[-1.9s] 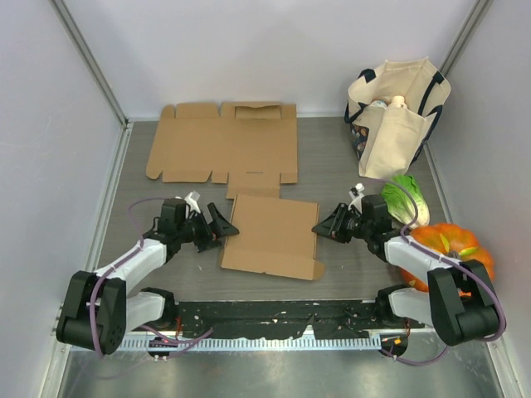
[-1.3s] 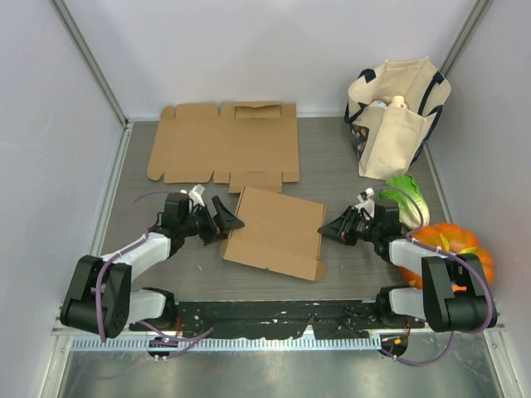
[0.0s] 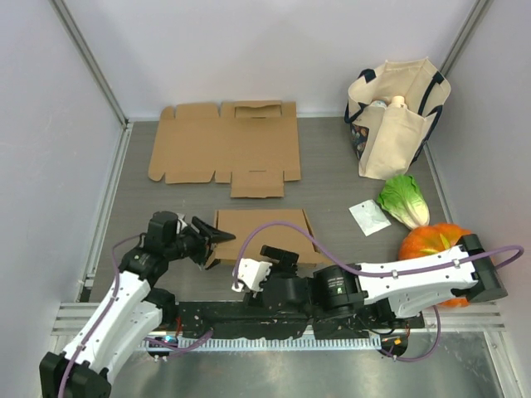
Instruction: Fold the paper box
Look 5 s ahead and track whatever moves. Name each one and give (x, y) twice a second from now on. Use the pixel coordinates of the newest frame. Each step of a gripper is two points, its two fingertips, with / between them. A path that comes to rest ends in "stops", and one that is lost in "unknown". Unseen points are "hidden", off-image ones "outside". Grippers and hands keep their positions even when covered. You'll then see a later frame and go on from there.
folded brown cardboard box: (264, 237) (259, 240) (257, 242) (255, 237) (260, 242) (263, 242) (263, 235) (263, 228) (261, 226) stops
robot's left gripper: (229, 253)/(233, 236) (224, 264)/(227, 246) (223, 264)/(225, 245) (217, 260)/(224, 233) (191, 249)/(203, 237) (186, 220)/(206, 217) (198, 199)/(214, 199) (207, 194)/(214, 195) (213, 197)/(214, 197) stops
robot's right gripper: (259, 280)/(270, 250) (258, 275)/(265, 245) (247, 267)/(251, 239) (246, 261)/(249, 239) (254, 255)/(259, 232) (251, 243)/(257, 221) (249, 233)/(255, 213) (248, 233)/(254, 213) (247, 233)/(253, 213) (243, 231)/(248, 211) (241, 226)/(248, 203)

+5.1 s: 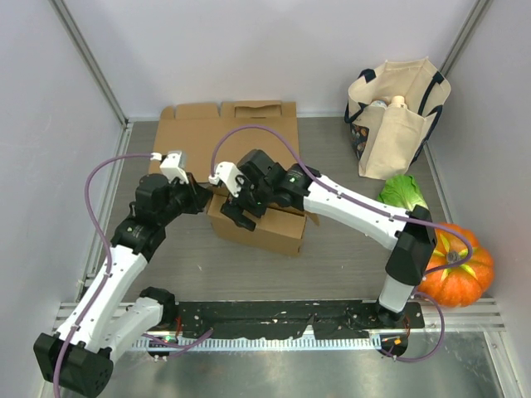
robot's left gripper: (212, 193)/(212, 193) (214, 192)/(214, 192) (214, 192)/(214, 192) (215, 193)/(215, 193) (215, 193)/(215, 193) (215, 194)/(215, 194) (214, 196)/(214, 196) (214, 198)/(214, 198) (210, 201)/(210, 201) stops
robot's right gripper: (239, 224)/(249, 198) (276, 199)/(300, 183) (311, 216)/(323, 212) (313, 217)/(313, 216) (310, 215)/(311, 215) (309, 217)/(309, 218) (309, 218)/(310, 218) (308, 219)/(309, 219) (305, 217)/(306, 217) (294, 222)/(307, 219) (301, 194)/(326, 209)

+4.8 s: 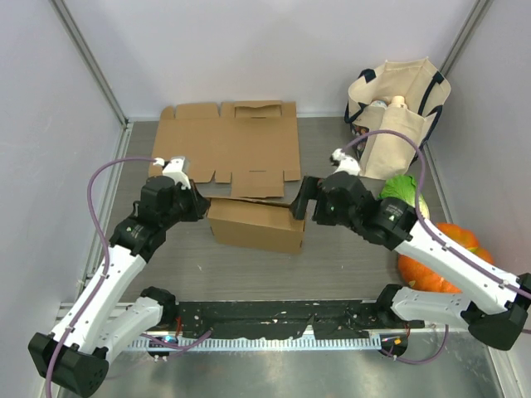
folded brown cardboard box: (256, 225) (257, 225) (257, 227) (253, 230) (251, 230) (251, 231) (251, 234) (251, 235) (251, 235) (252, 235) (255, 233)
robot's left gripper: (210, 204)/(210, 204) (210, 205)/(210, 205) (208, 210)/(215, 210) (197, 214)/(218, 210) (197, 208)/(208, 203) (202, 221)/(205, 219) (199, 229)/(208, 224) (201, 232)/(206, 228) (202, 229)/(206, 226) (204, 228)/(207, 225) (209, 222)/(212, 220)
robot's right gripper: (293, 206)/(323, 210) (291, 192)/(310, 212) (293, 204)/(307, 221) (292, 205)/(303, 218) (292, 206)/(303, 216) (290, 211)/(301, 216) (290, 217)/(298, 217) (295, 223)/(299, 222) (295, 224)/(300, 223) (298, 228)/(300, 228) (300, 221)/(303, 221)

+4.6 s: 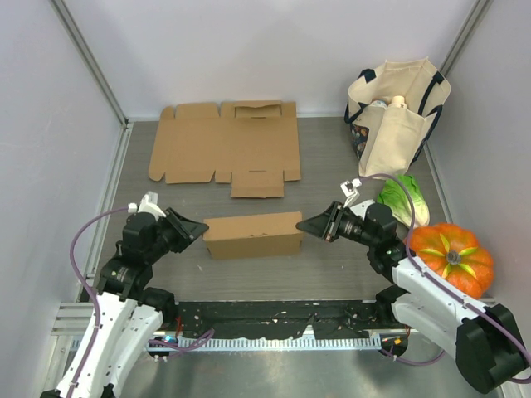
folded brown cardboard box: (252, 235) (257, 231) (261, 227) (224, 232) (185, 237) (157, 240) (142, 242) stops
unfolded brown cardboard box blank: (227, 145) (227, 145) (227, 145) (227, 145) (227, 145) (227, 145) (227, 145) (222, 146) (239, 132) (264, 125) (267, 136)
robot's left gripper: (204, 229)/(207, 226) (211, 211)/(214, 208) (200, 225)/(220, 215) (204, 220)/(221, 212) (197, 221)/(214, 214) (172, 211)/(192, 203) (218, 210)/(236, 202) (237, 202)/(254, 198) (238, 156)/(259, 158) (221, 85)/(250, 96) (272, 157)/(292, 173)
robot's right gripper: (298, 226)/(300, 226) (300, 213)/(303, 213) (299, 227)/(316, 225) (288, 248)/(306, 251) (227, 232)/(244, 234) (186, 236)/(206, 236) (301, 159)/(317, 165) (288, 171)/(291, 174) (299, 141)/(299, 141) (312, 111)/(313, 111) (320, 121)/(320, 121)

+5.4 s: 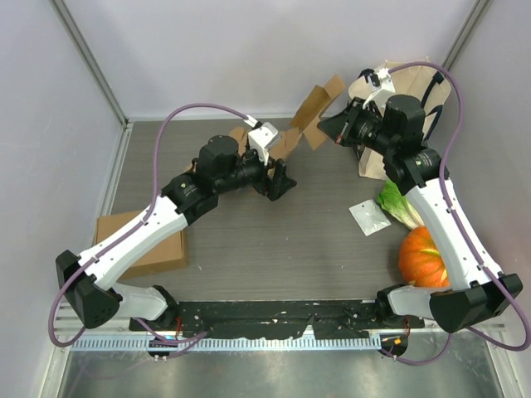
unfolded brown cardboard box blank: (261, 148) (261, 161) (256, 166) (256, 175) (258, 178) (267, 183) (281, 184) (285, 172) (272, 186) (268, 190) (259, 191)
robot's left gripper: (279, 165)/(296, 181) (281, 171)/(281, 171) (283, 185)/(284, 185) (291, 197)/(291, 197) (294, 202)/(294, 202) (297, 207)/(297, 207) (260, 171)/(283, 186) (218, 124)/(248, 136) (243, 93)/(264, 108) (261, 81)/(268, 87) (277, 104)/(282, 112)
robot's right gripper: (320, 124)/(321, 124) (325, 141)/(344, 156) (334, 125)/(352, 143) (327, 137)/(349, 150) (311, 117)/(326, 123) (312, 142)/(316, 143) (314, 130)/(315, 130) (308, 111)/(308, 111) (299, 118)/(299, 118) (296, 125)/(296, 124) (292, 124)/(292, 123)

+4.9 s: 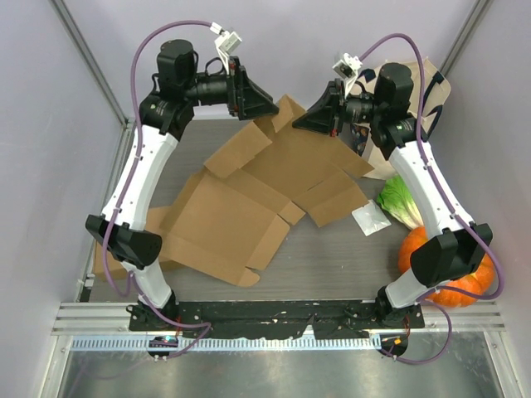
unfolded brown cardboard box blank: (259, 192) (259, 190) (257, 191) (255, 193) (258, 192) (263, 191) (268, 190) (272, 184) (279, 188) (281, 190) (294, 203)
robot's left gripper: (274, 101)/(280, 109) (284, 109)/(284, 109) (195, 121)/(206, 121) (206, 155)/(212, 155) (211, 174)/(216, 175) (205, 169)/(212, 169) (211, 176)/(215, 176) (218, 169)/(228, 169) (226, 166)/(231, 166) (229, 167)/(235, 167) (194, 185)/(214, 182)

